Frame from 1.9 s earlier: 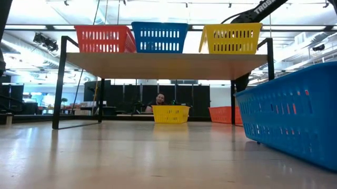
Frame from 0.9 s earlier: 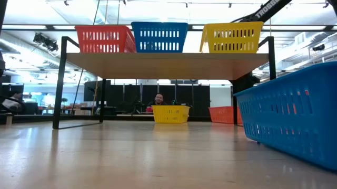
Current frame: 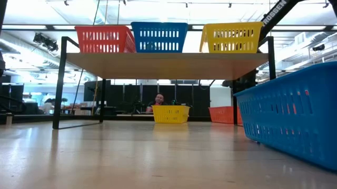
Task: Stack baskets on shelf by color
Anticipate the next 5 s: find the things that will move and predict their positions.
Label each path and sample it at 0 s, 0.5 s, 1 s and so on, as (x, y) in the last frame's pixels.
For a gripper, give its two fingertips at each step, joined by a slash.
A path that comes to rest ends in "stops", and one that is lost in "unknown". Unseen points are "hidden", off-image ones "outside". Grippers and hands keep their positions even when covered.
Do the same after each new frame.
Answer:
red plastic basket: (231, 115) hidden hidden hidden hidden (180, 38) (175, 38) (159, 30) (147, 20) (134, 15) (111, 25)
robot's left gripper: outside outside outside outside (183, 19)/(185, 19) (175, 25)/(178, 25) (171, 28)/(171, 28) (156, 18)/(156, 18) outside outside (96, 3)/(96, 2)
robot's right gripper: (243, 112)/(250, 113) (240, 109)/(241, 109) (226, 78)/(226, 79) (213, 55)/(213, 55) (200, 43)/(200, 44) (193, 35)/(194, 35) (190, 26)/(192, 31) (188, 17)/(189, 24) (189, 17)/(190, 23) (193, 4)/(193, 11) outside/(200, 6)

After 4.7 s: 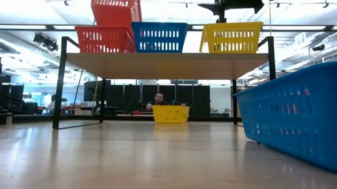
red plastic basket: (117, 16) (107, 32) (106, 32) (106, 32) (106, 32) (106, 32) (106, 32) (105, 31) (107, 27) (110, 26) (111, 28)
robot's left gripper: outside (91, 15)/(89, 14) (99, 11)/(96, 8) (99, 11)/(96, 8) (93, 8)/(93, 8) outside (101, 12)/(92, 4) (105, 26)/(100, 22) (102, 14)/(102, 14) (110, 10)/(109, 10) (109, 23)/(106, 19)

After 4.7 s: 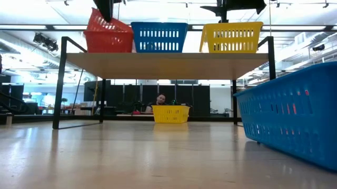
red plastic basket: (110, 30) (112, 27) (106, 24) (106, 28) (105, 33) (105, 35) stops
red plastic basket: (109, 42) (111, 40) (104, 36) (105, 37) stops
robot's left gripper: (108, 23)/(107, 21) (114, 20)/(112, 17) (108, 8)/(107, 8) outside (101, 27)/(100, 25) (94, 30)/(92, 27) (84, 35)/(82, 34) (95, 8)/(94, 3) outside outside outside
robot's right gripper: outside/(200, 6) outside/(200, 6) outside/(200, 6) outside/(200, 6) outside/(200, 6) outside/(200, 6) outside/(201, 6) outside/(202, 6) outside outside/(240, 4) outside/(303, 3)

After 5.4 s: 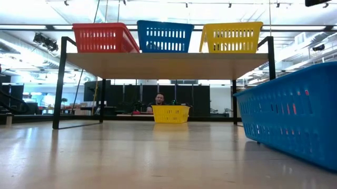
blue plastic basket: (296, 115) (296, 115) (296, 115) (296, 115) (294, 115) (292, 115) (290, 115) (274, 80) (259, 44) (213, 3) hidden

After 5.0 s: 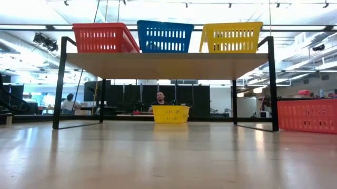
blue plastic basket: hidden (154, 4) (166, 14) (170, 18) (168, 24) (166, 33) stops
robot's right gripper: outside outside (180, 7)/(180, 7) (172, 8)/(172, 9) (175, 11)/(175, 12) (175, 6)/(174, 12) (172, 2)/(172, 14) (172, 1)/(173, 18) (173, 14)/(174, 27) (174, 27)/(176, 38) (171, 27)/(172, 33)

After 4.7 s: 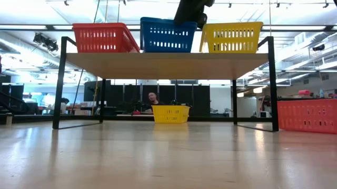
robot's right gripper: (173, 27)/(174, 35) (169, 27)/(170, 30) (169, 27)/(170, 30) (171, 27)/(171, 29) (166, 16)/(167, 22) outside outside outside outside stops

